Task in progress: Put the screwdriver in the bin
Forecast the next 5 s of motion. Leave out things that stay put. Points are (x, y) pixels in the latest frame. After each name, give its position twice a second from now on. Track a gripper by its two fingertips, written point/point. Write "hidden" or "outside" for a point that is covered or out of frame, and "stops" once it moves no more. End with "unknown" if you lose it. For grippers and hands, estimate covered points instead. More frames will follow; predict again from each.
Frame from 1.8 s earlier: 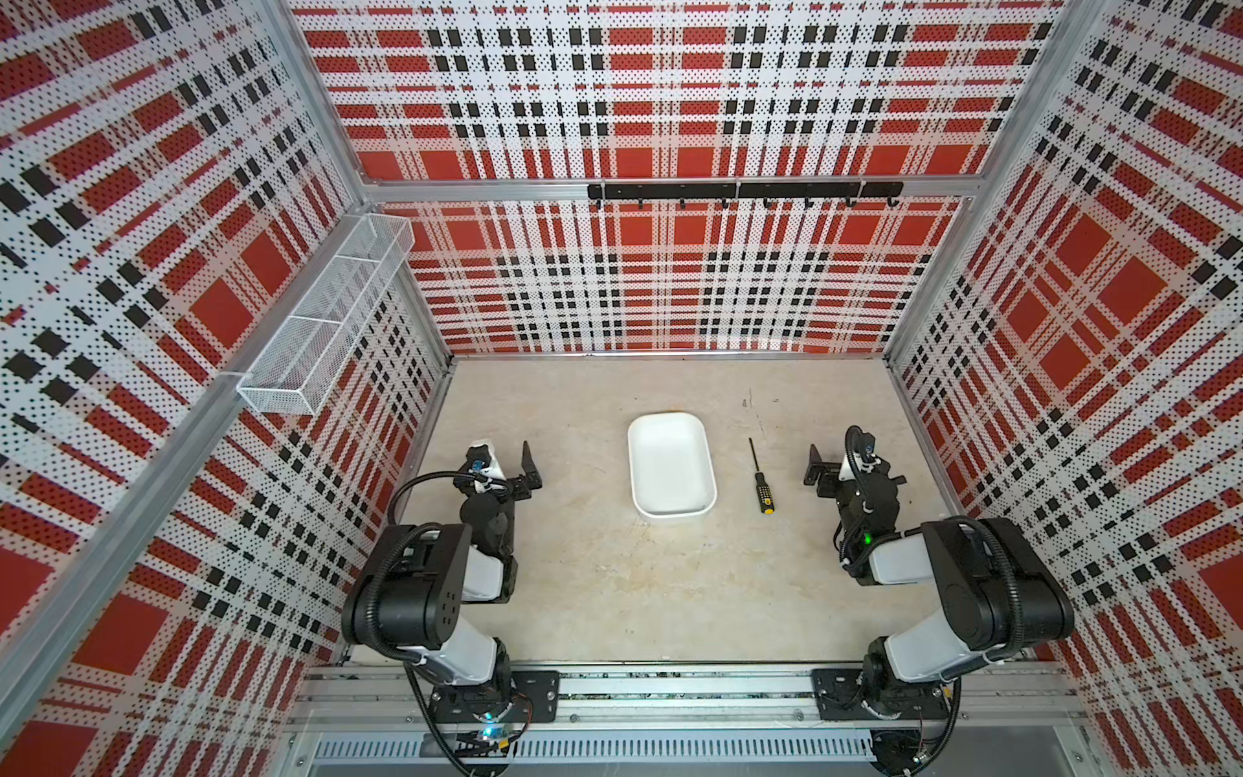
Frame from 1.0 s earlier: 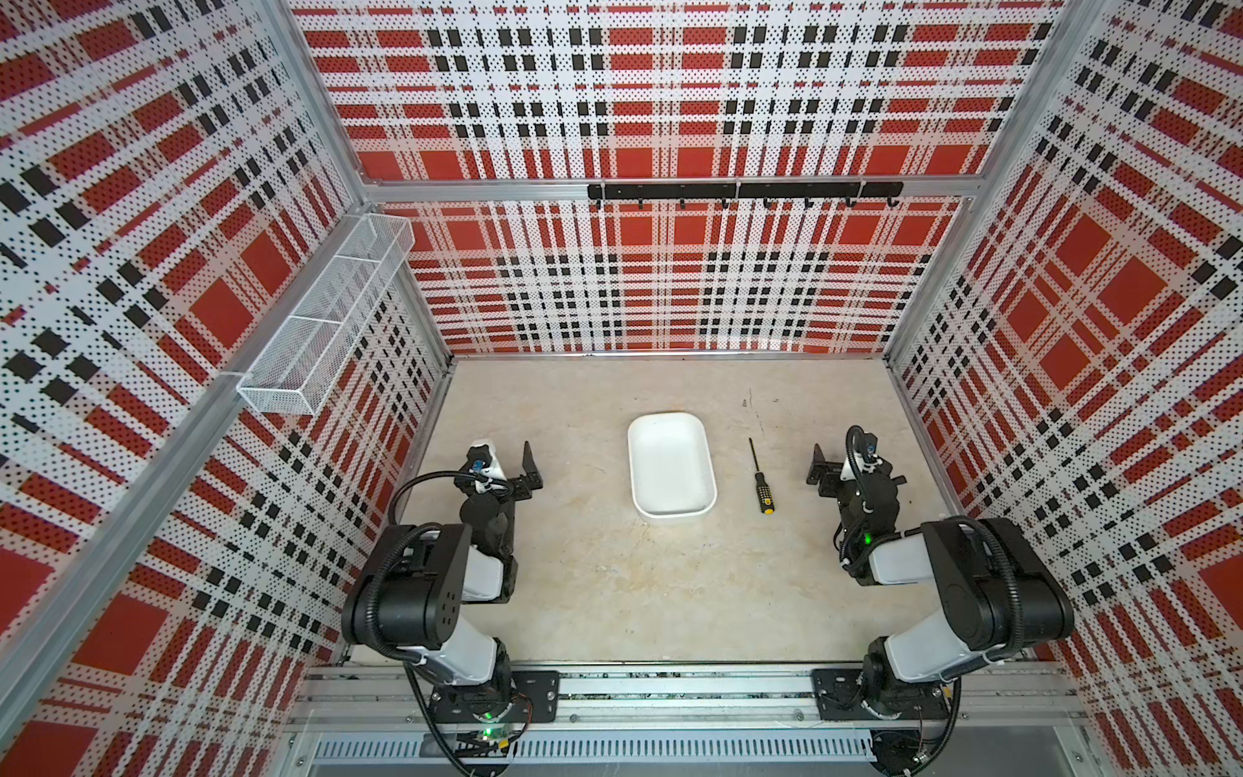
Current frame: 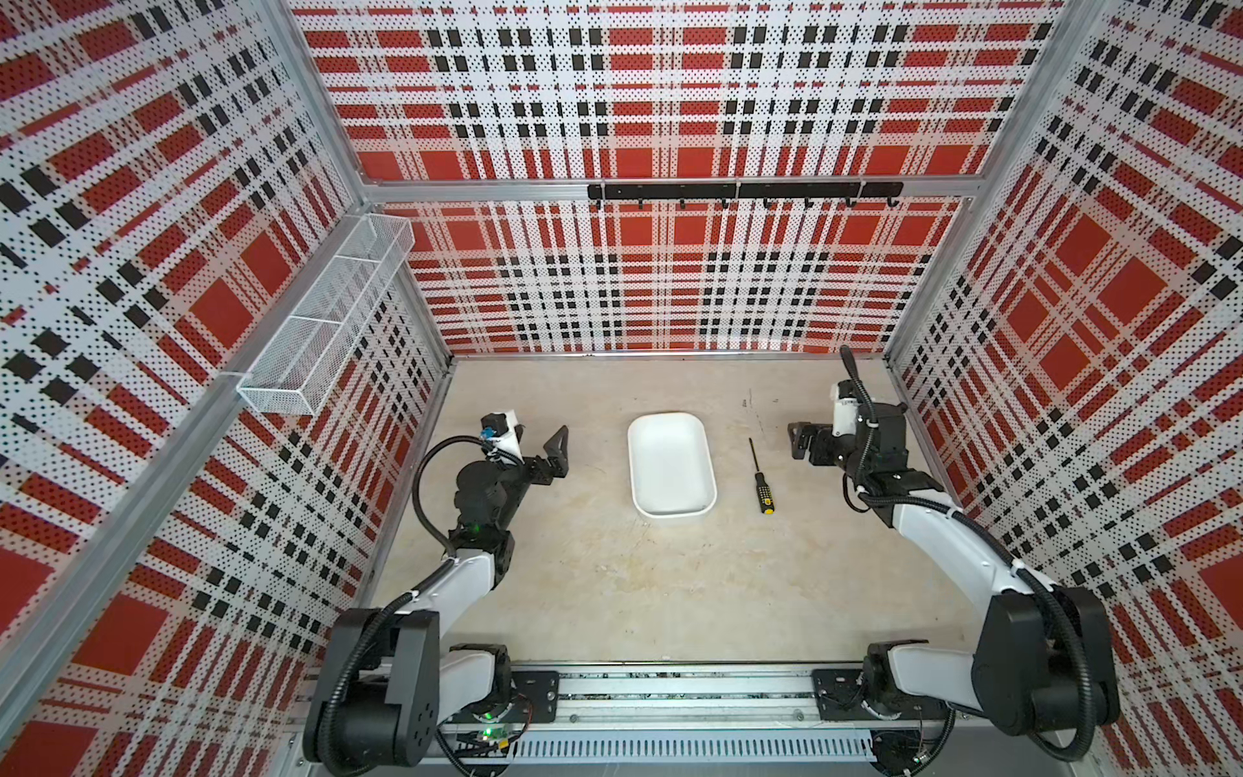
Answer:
black and yellow screwdriver: (761, 480) (761, 480) (761, 480) (761, 480) (761, 480) (761, 480) (764, 471) (728, 440) (690, 452) (681, 470) (681, 478)
left gripper: (565, 425)/(521, 423) (600, 436)/(567, 429) (614, 450)/(594, 439) (620, 459)/(607, 444) (621, 461)/(608, 445) (622, 462)/(610, 445) (626, 464)/(613, 446) stops
right gripper: (790, 433)/(798, 423) (754, 475)/(763, 461) (748, 491)/(761, 479) (753, 494)/(771, 488) (756, 495)/(775, 491) (757, 495)/(773, 491) (760, 486)/(776, 482) (723, 461)/(737, 456) (685, 469)/(700, 466) (675, 484)/(691, 484) (674, 492)/(689, 492)

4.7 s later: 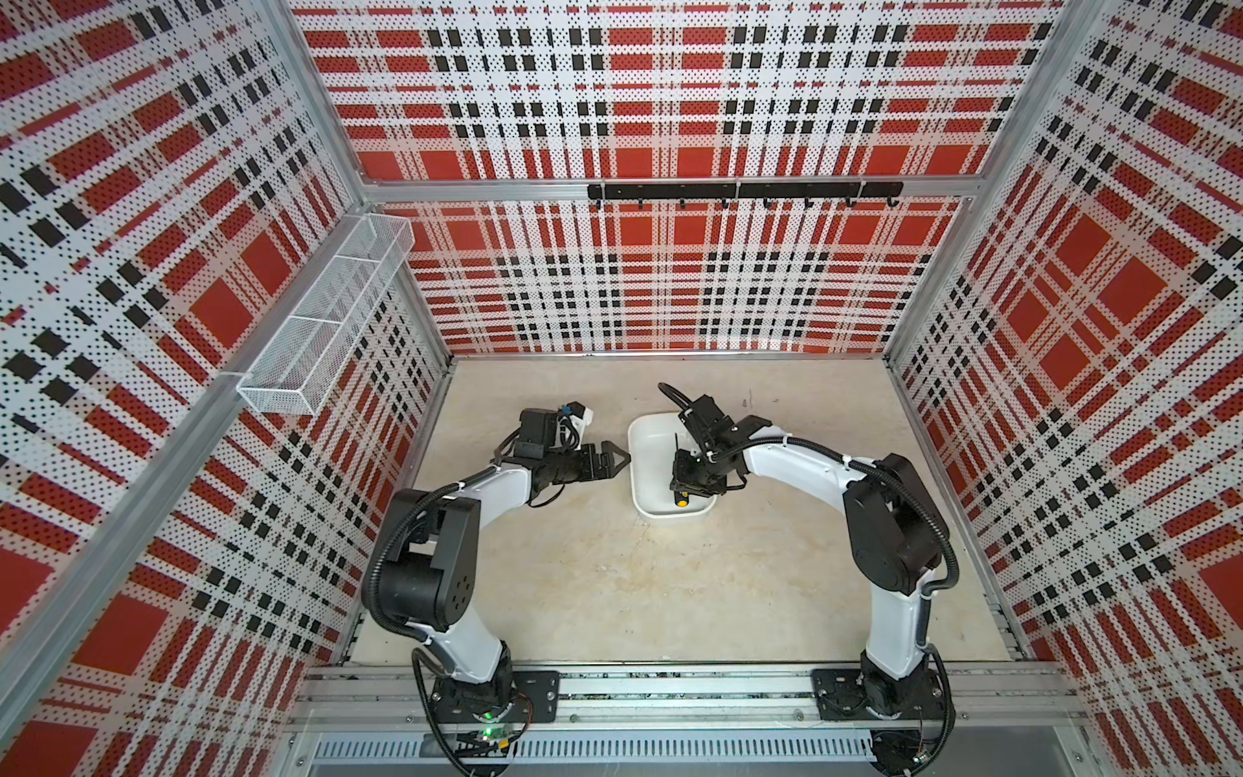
left gripper: (631, 458)/(606, 441) (631, 458)/(606, 441) (631, 458)/(606, 441) (631, 458)/(606, 441) (631, 458)/(605, 440) (625, 451)/(600, 435) (588, 436)/(569, 429) (550, 439)/(529, 442) (520, 460)/(481, 463) stops
right gripper: (674, 490)/(689, 490) (674, 493)/(689, 493) (672, 493)/(690, 493) (670, 493)/(691, 493) (669, 490)/(692, 490) (674, 468)/(695, 468) (735, 467)/(738, 447) (788, 473)/(795, 457) (811, 460)/(839, 459) (817, 451)/(853, 451) (815, 445)/(852, 445)

